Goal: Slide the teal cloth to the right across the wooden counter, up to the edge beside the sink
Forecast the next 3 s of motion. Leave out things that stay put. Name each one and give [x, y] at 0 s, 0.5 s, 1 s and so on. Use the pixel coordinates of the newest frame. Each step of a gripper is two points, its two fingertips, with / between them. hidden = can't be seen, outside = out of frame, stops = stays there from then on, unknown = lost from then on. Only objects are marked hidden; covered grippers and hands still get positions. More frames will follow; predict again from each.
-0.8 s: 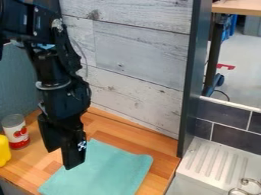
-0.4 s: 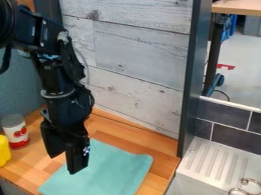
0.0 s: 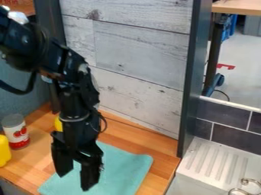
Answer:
teal cloth: [101, 176] [101, 176] [101, 176] [126, 158] [133, 154] [132, 158] [131, 161]
black robot gripper: [64, 174]/[89, 188] [69, 183]/[94, 192] [74, 191]/[99, 193] [104, 168]/[127, 180] [113, 164]/[135, 175] [93, 156]/[118, 167] [82, 152]/[107, 163]

